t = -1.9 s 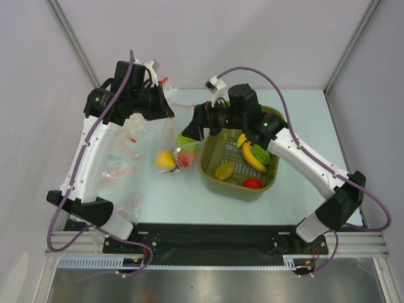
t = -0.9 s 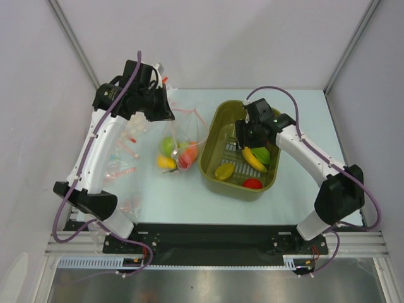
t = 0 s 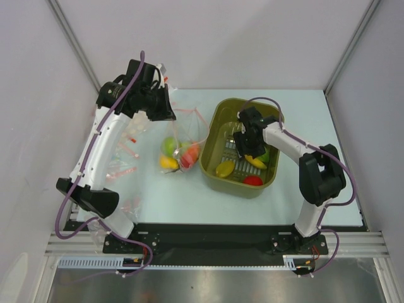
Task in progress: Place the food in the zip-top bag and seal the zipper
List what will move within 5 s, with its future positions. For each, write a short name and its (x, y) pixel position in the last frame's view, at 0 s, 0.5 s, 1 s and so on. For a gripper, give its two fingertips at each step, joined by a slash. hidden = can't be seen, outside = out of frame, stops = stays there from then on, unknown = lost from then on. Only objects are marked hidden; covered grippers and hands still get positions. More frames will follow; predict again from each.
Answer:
large yellow banana: (251, 157) (252, 153) (251, 151) (249, 152) (248, 150) (248, 149) (238, 134) (209, 110) (192, 112) (189, 127) (188, 135)
dark yellow starfruit: (225, 169) (226, 166) (226, 166) (226, 166) (230, 163) stops
red tomato: (253, 182) (254, 179) (254, 179) (254, 179) (258, 175) stops
robot's left gripper: (175, 118)/(175, 118) (175, 117)/(175, 117) (175, 115)/(175, 115) (175, 113)/(175, 113) (176, 113)/(176, 113) (176, 113)/(176, 113) (176, 113)/(176, 113) (180, 115)/(180, 115) (184, 114)/(184, 114) (181, 110)/(181, 110) (179, 111)/(179, 111)
robot's right gripper: (241, 160)/(253, 157) (243, 155)/(255, 152) (244, 152)/(255, 149) (246, 152)/(257, 149) (242, 153)/(252, 151) (244, 154)/(253, 152) (236, 134)/(243, 133) (207, 109)/(212, 106) (188, 116)/(193, 111) (183, 129)/(197, 117) (203, 113)/(216, 109)

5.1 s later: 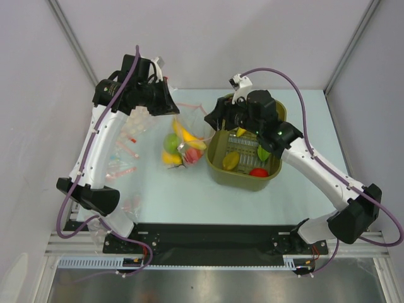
clear zip-top bag with pink zipper: (186, 137) (183, 139) (184, 142) (186, 146) (189, 149) (192, 152) (185, 150) (182, 149) (184, 154) (193, 163) (194, 160)
large yellow banana: (187, 136) (186, 137) (186, 142) (187, 148) (191, 150) (191, 154) (185, 148) (183, 148) (185, 155) (193, 165) (194, 164)
green apple: (172, 143) (171, 145) (170, 149) (170, 155) (175, 156) (176, 158) (172, 157) (169, 158) (171, 164) (182, 176) (181, 168)
yellow lemon: (171, 157) (170, 157) (169, 159) (170, 161) (172, 161) (173, 160) (171, 160) (169, 160) (169, 167) (176, 180) (177, 170)
red-orange mango: (194, 152) (192, 154) (191, 158) (191, 162) (192, 165) (194, 168) (191, 163) (190, 162) (192, 166) (201, 173) (201, 168)
robot's left gripper: (178, 111)/(178, 111) (176, 112)/(176, 112) (173, 129)/(173, 129) (179, 126)/(179, 126) (188, 126)/(188, 126) (198, 133)/(198, 133) (169, 120)/(169, 120) (168, 121)/(168, 121) (176, 127)/(176, 127) (185, 134)/(185, 134) (197, 133)/(197, 133)
robot's right gripper: (206, 117)/(218, 114) (200, 135)/(202, 134) (196, 135)/(207, 131) (212, 126)/(226, 124) (204, 123)/(229, 125) (213, 135)/(236, 137) (208, 144)/(230, 141) (211, 148)/(215, 147) (210, 152)/(210, 152) (215, 150)/(215, 150) (217, 148)/(217, 148)

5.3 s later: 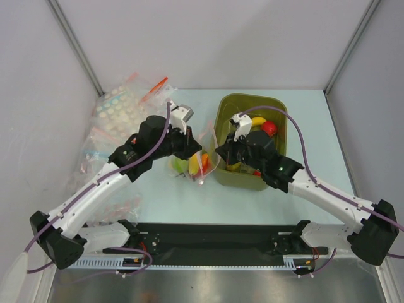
green apple: (181, 164) (180, 164) hidden hidden (182, 162) (182, 162) (182, 163) (181, 165) (178, 170) (182, 175) (182, 176)
yellow lemon: (177, 164) (176, 164) hidden (176, 162) (176, 162) (176, 162) (176, 163) (176, 167) hidden (176, 179) (175, 178)
red-orange mango: (201, 165) (202, 165) hidden (201, 164) (201, 164) (201, 164) (202, 164) (199, 166) (198, 173) (203, 177) (203, 177)
robot's left gripper: (201, 147)/(201, 147) (200, 147)/(205, 150) (197, 151)/(214, 164) (199, 164)/(216, 180) (198, 168)/(213, 189) (201, 169)/(213, 188) (203, 176)/(207, 182) (199, 175)/(199, 175) (191, 172)/(191, 172) (204, 183)/(204, 183) (204, 184)/(204, 184)
robot's right gripper: (217, 149)/(217, 149) (213, 150)/(214, 150) (215, 148)/(216, 148) (219, 147)/(220, 147) (220, 147)/(221, 147) (220, 147)/(220, 147) (220, 147)/(220, 147) (218, 147)/(227, 145) (214, 167)/(220, 156) (207, 192)/(208, 181) (206, 199)/(206, 188)

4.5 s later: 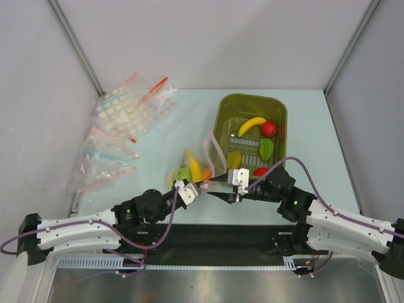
clear zip-top bag with pink zipper: (197, 164) (196, 164) (197, 166) (197, 167) (198, 169) (198, 171) (197, 180) (196, 197) (187, 196) (183, 189) (181, 183)
large yellow banana: (194, 167) (194, 167) (196, 169) (196, 170) (196, 171) (196, 174) (195, 181) (190, 196) (182, 192) (177, 187) (174, 182)
green apple: (182, 175) (182, 175) (182, 177) (182, 178) (183, 179) (183, 181) (182, 191) (180, 203) (174, 194) (169, 188) (166, 187)
red-orange mango: (203, 177) (203, 177) (204, 178) (205, 179) (205, 181) (204, 185) (202, 195) (195, 212) (182, 208) (178, 202) (176, 197)
pale green fruit: hidden hidden hidden hidden hidden hidden hidden (203, 215) (193, 213) (191, 207) (189, 201)
robot's left gripper: (203, 182)/(203, 182) (204, 184)/(204, 184) (205, 187)/(205, 187) (205, 188)/(205, 188) (204, 186)/(207, 192) (208, 192)/(208, 192) (201, 193)/(201, 193) (184, 187)/(184, 187) (166, 173)/(166, 173) (157, 168)/(157, 168) (154, 167)/(154, 167)
robot's right gripper: (207, 192)/(208, 180) (206, 199)/(207, 189) (206, 198)/(207, 183) (206, 197)/(207, 185) (206, 192)/(206, 191) (207, 194)/(207, 193) (205, 193)/(205, 192) (206, 188)/(206, 187) (206, 181)/(207, 180) (220, 171)/(221, 170) (225, 168)/(225, 167)

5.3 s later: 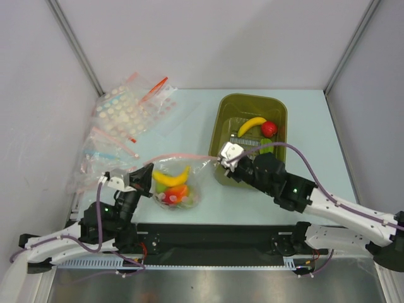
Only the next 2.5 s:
clear zip-top bag with pink zipper: (179, 179) (188, 167) (191, 163) stops
large yellow banana: (172, 179) (181, 169) (184, 165) stops
green apple: (163, 186) (172, 176) (176, 166) stops
red-orange mango: (175, 194) (183, 183) (181, 177) stops
pale green fruit: (188, 198) (195, 189) stops
robot's left gripper: (153, 163)/(153, 163) (162, 145)/(162, 145) (173, 141)/(180, 142) (154, 141)/(175, 141) (129, 154)/(143, 142) (133, 153)/(147, 142)
robot's right gripper: (220, 159)/(220, 158) (219, 150)/(220, 149) (229, 150)/(232, 147) (231, 143)/(254, 136) (254, 131)/(278, 137) (249, 135)/(273, 137)

